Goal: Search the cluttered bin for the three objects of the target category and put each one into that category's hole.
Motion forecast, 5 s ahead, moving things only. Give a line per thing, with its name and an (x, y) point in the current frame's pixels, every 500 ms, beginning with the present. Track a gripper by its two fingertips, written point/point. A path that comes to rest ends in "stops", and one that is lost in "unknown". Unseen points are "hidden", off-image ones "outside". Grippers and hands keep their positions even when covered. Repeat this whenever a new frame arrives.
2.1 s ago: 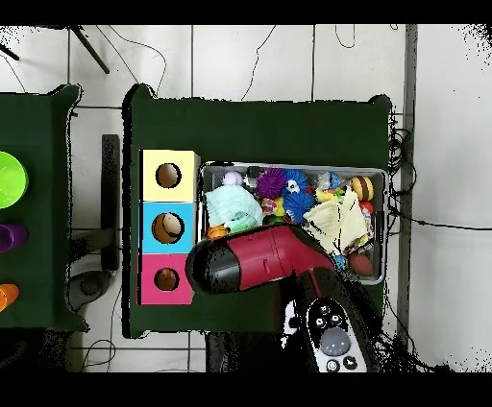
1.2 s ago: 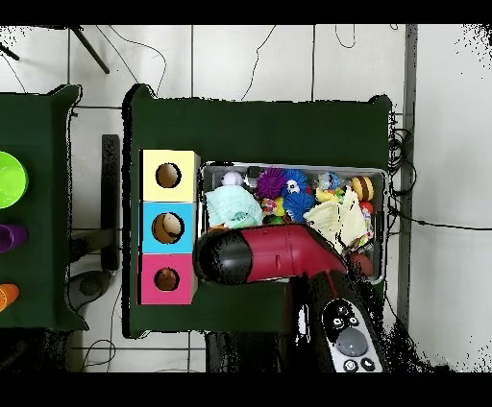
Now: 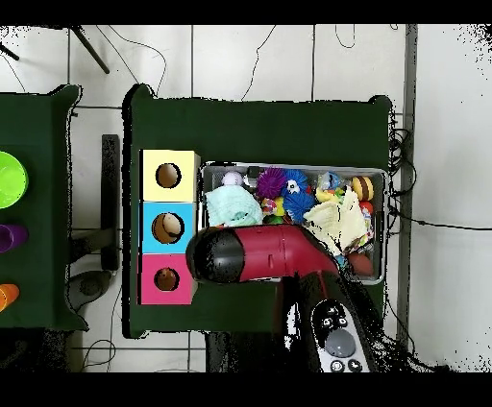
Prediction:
green spiky ball: hidden hidden (225, 244) (221, 245) (216, 247) (214, 249) (212, 252) stops
gripper: (232, 243)/(232, 243) (220, 245)/(220, 245) (214, 248)/(214, 248) (209, 251)/(209, 251) (204, 254)/(204, 254) (198, 258)/(198, 258) (194, 262)/(194, 262) (192, 263)/(192, 263) (189, 265)/(189, 265) (184, 262)/(184, 262) (180, 261)/(180, 261)

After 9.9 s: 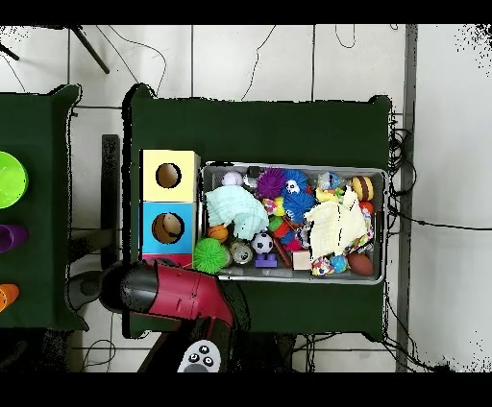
green spiky ball: (209, 256) (209, 256) (209, 256) (209, 256) (209, 256) (209, 256) (221, 246) (231, 241) stops

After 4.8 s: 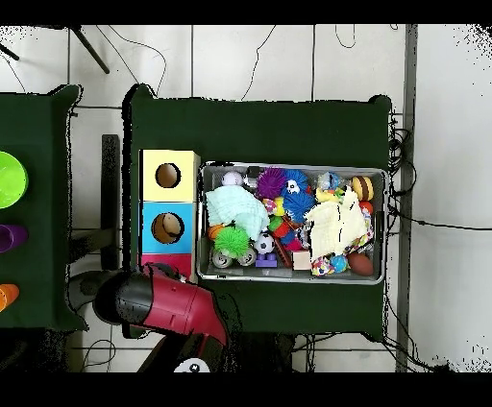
gripper: (170, 269)/(185, 273) (170, 269)/(185, 273) (171, 269)/(186, 273) (167, 269)/(182, 273) (162, 263)/(177, 266) (153, 263)/(168, 267) (149, 259)/(165, 263) (147, 260)/(163, 263) (147, 263)/(164, 267) (149, 264)/(165, 269) (158, 267)/(158, 267)

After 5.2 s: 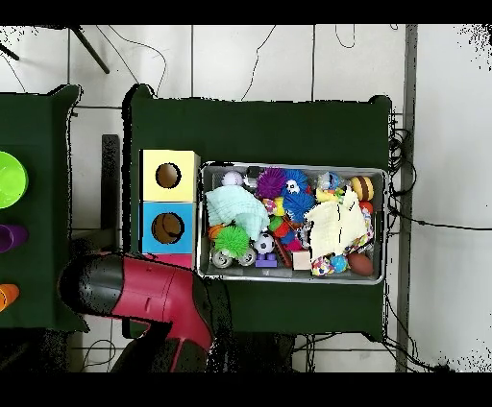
gripper: (159, 266)/(159, 266) (164, 262)/(164, 262) (176, 265)/(176, 265) (187, 275)/(187, 275) (194, 279)/(194, 279) (195, 278)/(195, 278) (189, 280)/(189, 280) (184, 286)/(184, 286) (181, 278)/(181, 278) (177, 276)/(177, 276) (176, 276)/(176, 276)

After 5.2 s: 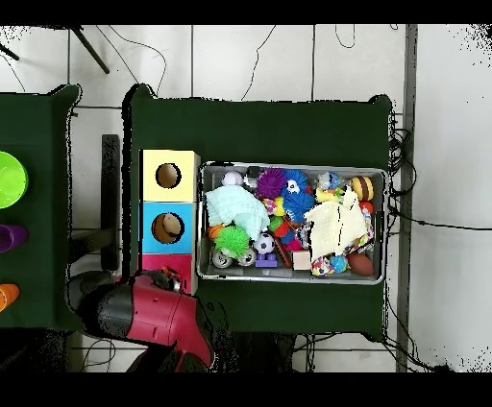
gripper: (177, 275)/(177, 275) (176, 273)/(176, 273) (175, 271)/(175, 271) (175, 272)/(175, 272) (178, 272)/(178, 272) (178, 272)/(178, 272) (177, 270)/(177, 270) (178, 266)/(178, 266) (179, 268)/(179, 268) (178, 277)/(178, 277) (172, 285)/(172, 285)

